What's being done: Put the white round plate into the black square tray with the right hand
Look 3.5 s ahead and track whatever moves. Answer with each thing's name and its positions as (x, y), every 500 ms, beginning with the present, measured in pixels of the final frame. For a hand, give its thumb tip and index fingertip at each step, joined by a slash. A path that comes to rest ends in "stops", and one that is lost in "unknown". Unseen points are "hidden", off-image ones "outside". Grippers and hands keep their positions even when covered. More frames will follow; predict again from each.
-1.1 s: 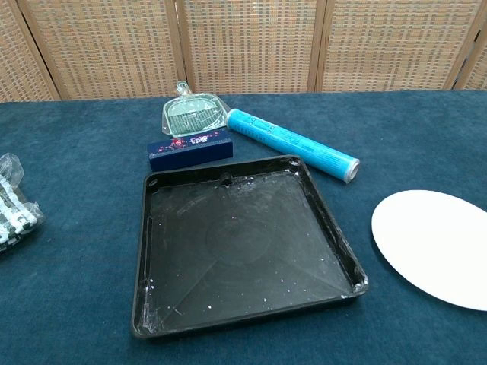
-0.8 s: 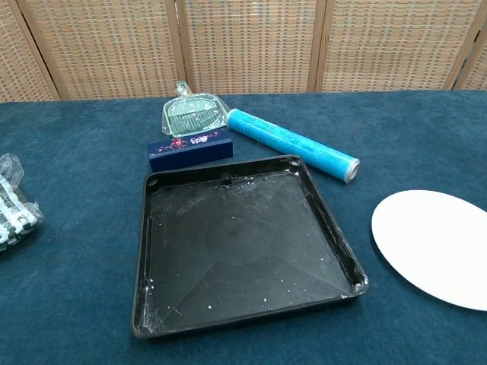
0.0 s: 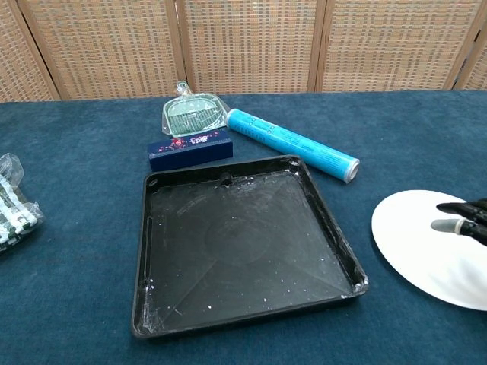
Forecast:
white round plate: (456, 250) (456, 250) (450, 224) (444, 192) (419, 170) (363, 166) (249, 198) (227, 236)
five-fingered robot hand: (485, 319)/(431, 225) (478, 317)/(414, 227) (460, 255)/(425, 214) (464, 216)/(457, 203) (461, 193)/(462, 187) (423, 185)/(418, 176) (305, 190)/(284, 179) (301, 211)/(206, 167)

